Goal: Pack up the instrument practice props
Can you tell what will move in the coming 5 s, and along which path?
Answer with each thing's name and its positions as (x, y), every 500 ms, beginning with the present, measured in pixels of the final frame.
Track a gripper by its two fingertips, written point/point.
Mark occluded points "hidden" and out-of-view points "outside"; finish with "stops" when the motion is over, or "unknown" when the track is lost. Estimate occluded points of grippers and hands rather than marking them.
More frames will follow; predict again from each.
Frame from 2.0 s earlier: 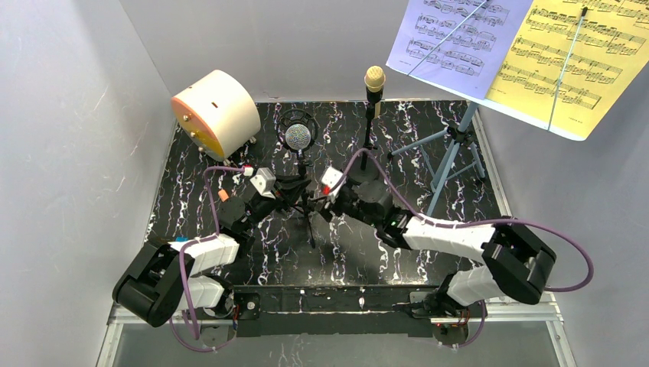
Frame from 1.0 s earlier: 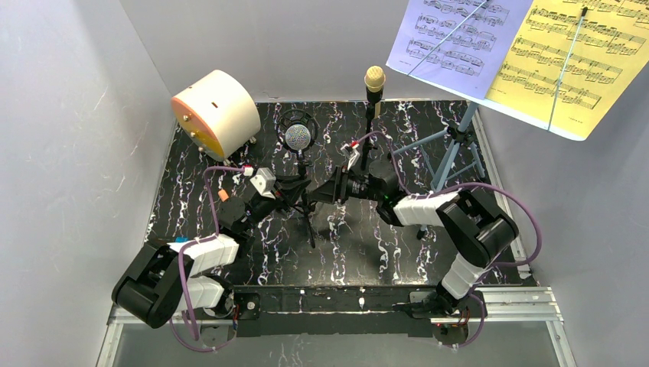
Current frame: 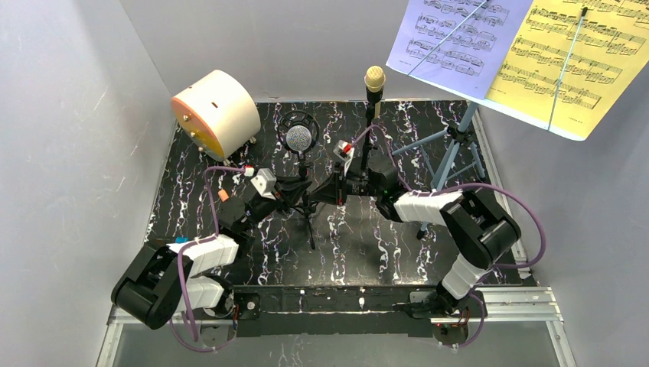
robot's right gripper: (310, 196)/(310, 194) (305, 194)/(306, 190) (305, 186)/(305, 184) (307, 196)/(310, 181) (311, 194)/(323, 180) (307, 194)/(313, 192) (306, 187)/(308, 187) stops

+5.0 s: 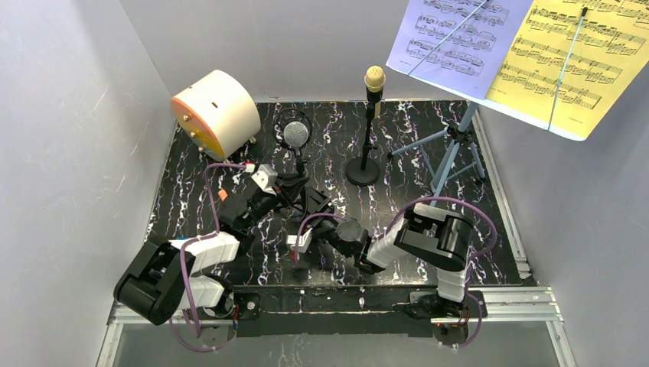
black microphone with silver mesh head: (295, 133) (296, 138) (298, 141) (301, 145) (303, 149) (305, 158) (309, 167) stops
black tripod stand with ring shock mount: (300, 172) (301, 175) (302, 177) (304, 179) (306, 181) (307, 186) (310, 192) stops
robot's left gripper: (308, 176)/(309, 177) (310, 182)/(311, 183) (311, 184)/(313, 185) (313, 186)/(315, 188) (309, 184)/(315, 191) (302, 182)/(313, 192) (291, 178)/(304, 186) (290, 185)/(304, 188) (300, 176)/(310, 178) (305, 172)/(312, 174) (310, 172)/(312, 173)
robot's right gripper: (306, 195)/(305, 187) (305, 198)/(317, 177) (307, 192)/(318, 177) (297, 178)/(303, 168) (301, 178)/(304, 172) (304, 186)/(306, 180) (307, 195)/(310, 188) (316, 203)/(325, 182) (321, 187)/(330, 156) (308, 182)/(309, 149) (304, 178)/(303, 156)

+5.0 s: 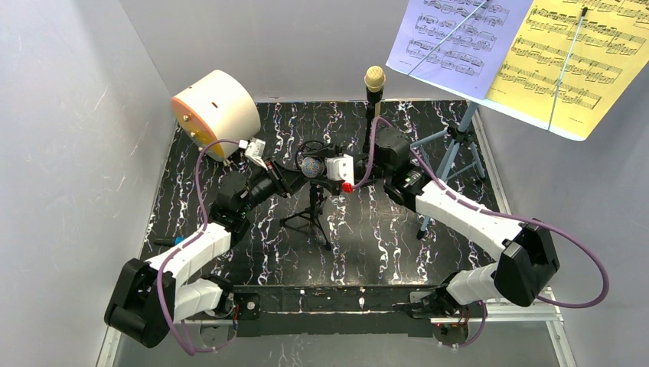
black microphone with silver mesh head: (311, 166) (308, 167) (305, 176) (314, 183) (325, 197) (328, 209) (323, 218) (315, 225) (311, 228) stops
robot's left gripper: (310, 172)/(312, 173) (305, 171)/(308, 172) (300, 168)/(303, 168) (300, 166)/(303, 166) (298, 166)/(301, 166) (283, 174)/(299, 175) (282, 193)/(299, 200) (299, 215)/(308, 222) (316, 230)/(321, 235) stops
robot's right gripper: (304, 177)/(303, 157) (300, 181)/(297, 159) (296, 190)/(292, 168) (305, 197)/(301, 172) (316, 213)/(312, 188) (317, 215)/(318, 193) (316, 194)/(323, 185) (313, 195)/(321, 191) (307, 199)/(313, 196) stops

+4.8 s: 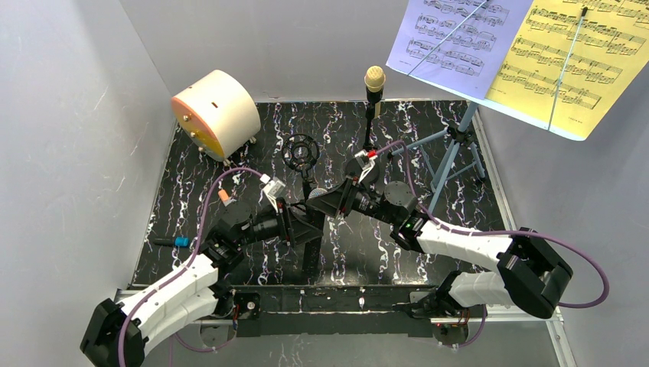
black microphone with silver mesh head: (314, 230) (308, 233) (285, 217) (258, 213) (234, 195) (218, 184) (211, 175) (216, 168) stops
robot's left gripper: (318, 227)/(323, 232) (313, 226)/(317, 231) (285, 215)/(293, 216) (252, 210)/(259, 204) (227, 193)/(230, 183) (207, 179)/(207, 169) (210, 182)/(209, 163) (216, 170)/(221, 147) (256, 185)/(273, 173) (295, 196)/(313, 201) (307, 185)/(314, 189)
robot's right gripper: (307, 200)/(312, 196) (312, 202)/(317, 198) (339, 190)/(355, 178) (363, 185)/(387, 177) (380, 189)/(408, 182) (385, 189)/(414, 184) (385, 195)/(413, 189) (379, 201)/(406, 192) (376, 204)/(403, 191) stops

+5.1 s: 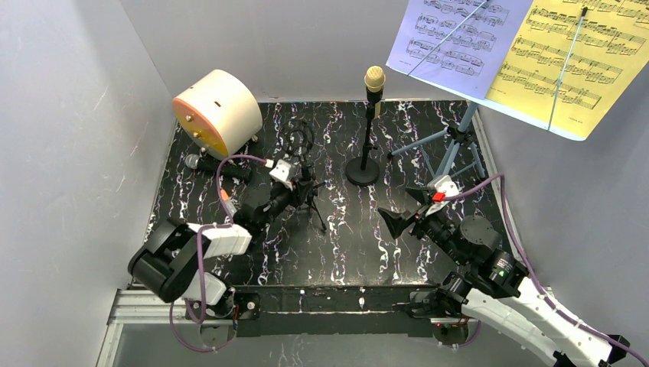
black tripod stand with ring shock mount: (302, 173) (288, 136) (278, 125) stops
microphone with yellow head: (374, 89) (374, 89) (374, 89) (374, 89) (374, 89) (374, 89) (365, 95) (343, 112) (316, 135) (311, 141) (311, 140)
black microphone stand with round base: (365, 150) (365, 150) (365, 150) (365, 150) (365, 150) (365, 150) (362, 153) (347, 168) (324, 192) (319, 199) (319, 199)
robot's left gripper: (308, 179)/(312, 181) (292, 142)/(297, 144) (280, 132)/(286, 134) (270, 138)/(291, 143) (246, 149)/(271, 147) (251, 165)/(281, 160) (262, 182)/(292, 181) (272, 179)/(301, 182) (280, 175)/(307, 182) (289, 174)/(314, 185) (308, 168)/(330, 183)
robot's right gripper: (378, 207)/(403, 189) (378, 208)/(404, 189) (374, 209)/(398, 190) (362, 197)/(388, 181) (356, 160)/(385, 153) (358, 122)/(383, 122) (362, 124)/(364, 124) (336, 150)/(339, 149) (313, 174)/(315, 173) (305, 189)/(325, 175) (336, 189)/(352, 172)

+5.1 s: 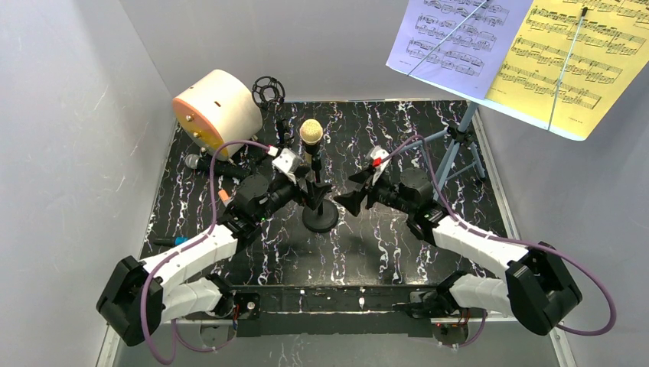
robot's left gripper: (311, 169)/(331, 184) (325, 178)/(327, 180) (328, 182)/(330, 185) (328, 182)/(330, 185) (327, 183)/(330, 185) (327, 182)/(329, 184) (322, 179)/(325, 181) stops
robot's right gripper: (334, 196)/(348, 178) (334, 208)/(340, 185) (327, 204)/(331, 188) (325, 203)/(327, 193) (328, 199)/(329, 193) (329, 195)/(329, 194) (325, 191)/(325, 190) (322, 194)/(322, 190) (318, 201)/(332, 180) (328, 193)/(338, 186) (323, 195)/(327, 197)

